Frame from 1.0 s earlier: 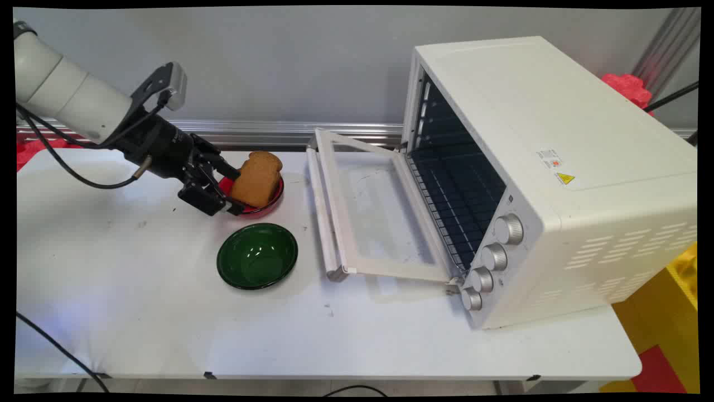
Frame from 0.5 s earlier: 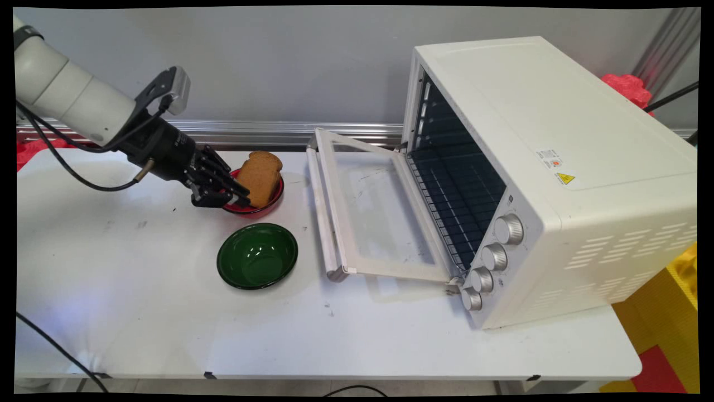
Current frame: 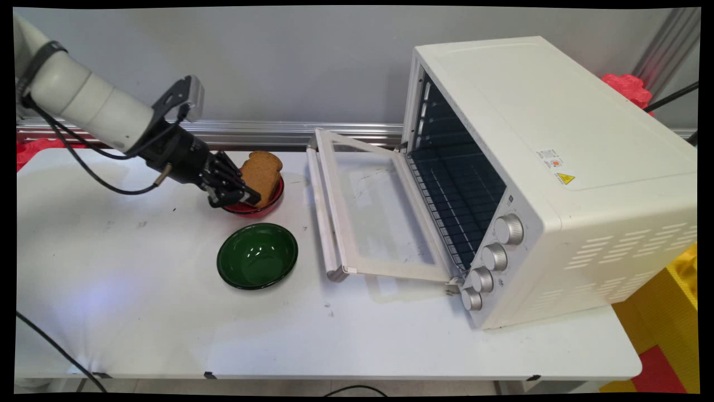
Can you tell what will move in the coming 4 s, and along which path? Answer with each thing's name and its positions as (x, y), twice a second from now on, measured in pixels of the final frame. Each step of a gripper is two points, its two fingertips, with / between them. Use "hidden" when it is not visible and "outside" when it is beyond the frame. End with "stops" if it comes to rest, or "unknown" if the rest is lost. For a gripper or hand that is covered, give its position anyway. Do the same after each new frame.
white oven door with glass: (374, 208) (374, 208) (374, 208) (374, 208) (374, 208) (376, 203) (380, 199) (385, 193) (392, 186)
black robot gripper: (258, 201)/(258, 197) (280, 204)/(280, 199) (301, 214)/(302, 210) (313, 221)/(314, 216) (320, 215)/(321, 211) (329, 210)/(331, 205) (337, 204)/(337, 200) (348, 193)/(348, 188) (357, 182)/(357, 176)

